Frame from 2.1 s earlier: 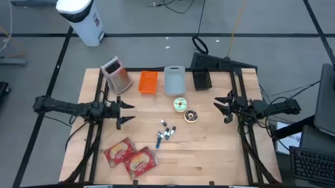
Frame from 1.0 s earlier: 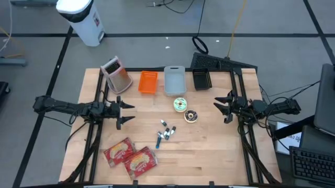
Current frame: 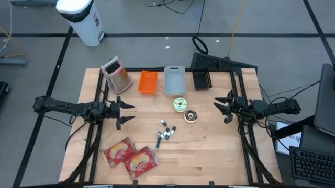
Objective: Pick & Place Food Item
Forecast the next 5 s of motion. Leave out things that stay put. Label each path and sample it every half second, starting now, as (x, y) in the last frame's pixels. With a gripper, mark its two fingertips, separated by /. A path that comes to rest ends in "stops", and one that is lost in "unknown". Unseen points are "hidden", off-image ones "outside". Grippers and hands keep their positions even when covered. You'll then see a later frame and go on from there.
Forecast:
chocolate sprinkled donut: (191, 116) (191, 116) (191, 116) (191, 116) (191, 116) (191, 116) (191, 116) (191, 114) (193, 103) (200, 73) (201, 74)
robot's right gripper: (214, 103)/(215, 99) (215, 102)/(215, 98) (217, 98)/(217, 95) (213, 100)/(214, 97) (202, 104)/(206, 98) (190, 114)/(194, 106) (192, 115)/(195, 107) (192, 115)/(193, 111) (192, 100)/(192, 99) (204, 70)/(205, 70) (203, 72)/(204, 71)

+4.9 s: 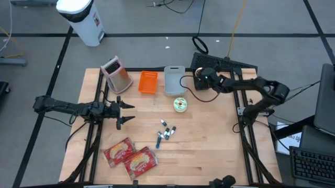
robot's right gripper: (203, 72)/(203, 72) (204, 72)/(204, 71) (203, 73)/(204, 72) (202, 73)/(205, 69) (201, 75)/(204, 71) (201, 73)/(205, 69) (200, 74)/(204, 70) (199, 75)/(202, 71) (184, 99)/(187, 95) (186, 106)/(189, 103) (183, 105)/(188, 101)

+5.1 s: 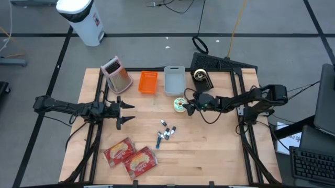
mint frosted donut: (180, 104) (180, 104) (181, 100) (184, 91) (192, 81) (198, 76) (200, 78) stops
robot's right gripper: (182, 105)/(186, 101) (182, 104)/(184, 102) (182, 102)/(183, 102) (185, 95)/(185, 95) (199, 77)/(199, 77) (203, 74)/(203, 74) (203, 78)/(203, 77) (203, 79)/(203, 78) (203, 78)/(205, 75) (196, 81)/(199, 76) (184, 110)/(185, 104)

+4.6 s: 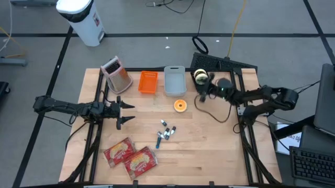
blue and orange donut: (180, 106) (180, 106) (180, 106) (181, 103) (187, 96) (197, 87) (201, 85) (201, 84) (201, 83) (201, 82) (201, 80)
robot's right gripper: (192, 86)/(194, 81) (183, 111)/(183, 105) (180, 113)/(180, 107) (180, 109)/(180, 107) (184, 103)/(184, 103) (199, 86)/(199, 86) (199, 84)/(199, 84) (199, 84)/(200, 83) (199, 84)/(201, 81) (200, 81)/(202, 77) (203, 77)/(205, 73)

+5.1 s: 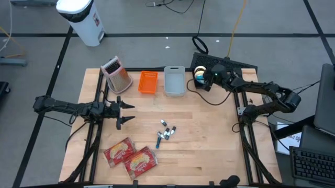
red snack packet: (120, 152) (120, 152) (120, 152) (120, 152) (120, 152) (120, 152) (120, 152) (120, 152) (119, 152) (119, 151) (132, 133)
robot's left gripper: (135, 108)/(135, 117) (135, 108)/(135, 117) (135, 108)/(135, 117) (135, 108)/(135, 117) (135, 108)/(135, 117) (134, 102)/(134, 111) (135, 105)/(134, 110) (128, 135)/(131, 142) (120, 142)/(125, 149) (123, 144)/(123, 145) (134, 130)/(134, 130)
robot's right gripper: (203, 75)/(206, 71) (204, 76)/(207, 72) (203, 73)/(206, 69) (190, 98)/(190, 94) (189, 113)/(188, 108) stops

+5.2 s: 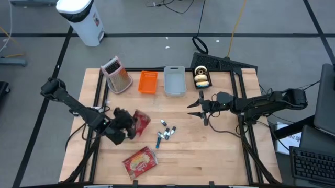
red snack packet: (138, 124) (152, 104) (153, 98) (153, 98) (155, 98) (162, 89) (170, 89) (177, 89) (178, 88) (177, 87) (177, 85)
robot's left gripper: (138, 118)/(138, 118) (153, 99)/(153, 99) (154, 93)/(154, 93) (154, 94)/(154, 94) (156, 97)/(157, 98) (140, 91)/(144, 98) (137, 91)/(142, 99) stops
robot's right gripper: (187, 113)/(186, 108) (174, 105)/(176, 99) (166, 98)/(168, 89) (159, 97)/(160, 90) (161, 92)/(161, 92) (169, 82)/(169, 81) (180, 70)/(180, 70) (182, 84)/(182, 84) (180, 84)/(179, 82) (177, 85)/(177, 80) (177, 73)/(177, 69)

